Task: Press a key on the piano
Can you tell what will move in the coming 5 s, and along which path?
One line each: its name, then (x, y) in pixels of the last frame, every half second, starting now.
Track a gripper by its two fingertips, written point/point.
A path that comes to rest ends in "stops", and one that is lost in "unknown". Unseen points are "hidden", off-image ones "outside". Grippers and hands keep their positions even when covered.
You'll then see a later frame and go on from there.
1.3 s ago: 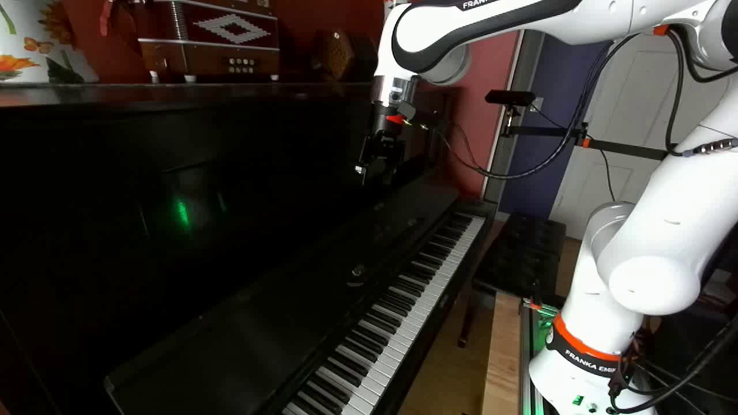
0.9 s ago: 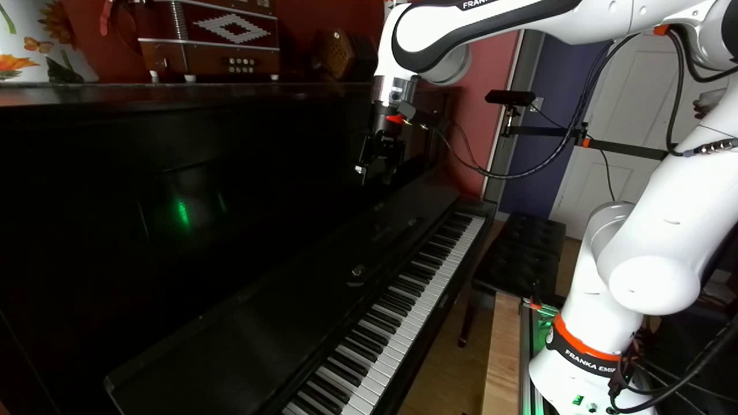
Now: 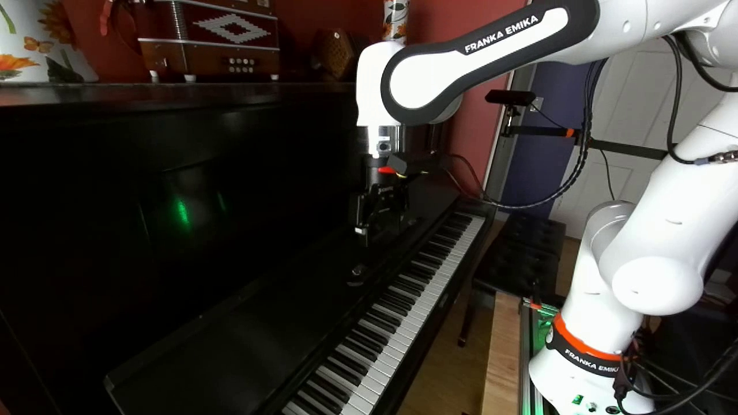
gripper: (395, 233)/(366, 245) (420, 276)/(392, 296) (421, 280)/(394, 302) (419, 297)/(396, 320) (406, 315)/(386, 339) (397, 313)/(376, 336) (379, 328)/(368, 338) (368, 342)/(368, 342) (366, 350)/(366, 350) (366, 353)/(366, 353) (362, 349)/(361, 349)

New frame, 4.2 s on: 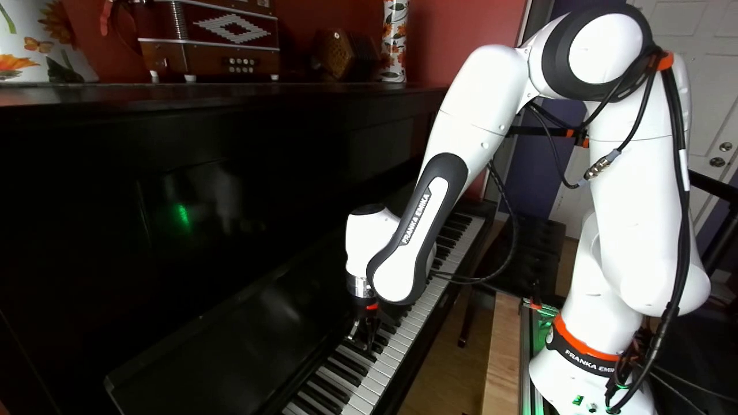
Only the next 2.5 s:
gripper: (366, 353)/(366, 353) (366, 353)/(366, 353) (358, 342)/(358, 343) (368, 321)/(356, 334) (382, 285)/(361, 306) (398, 259)/(380, 277)

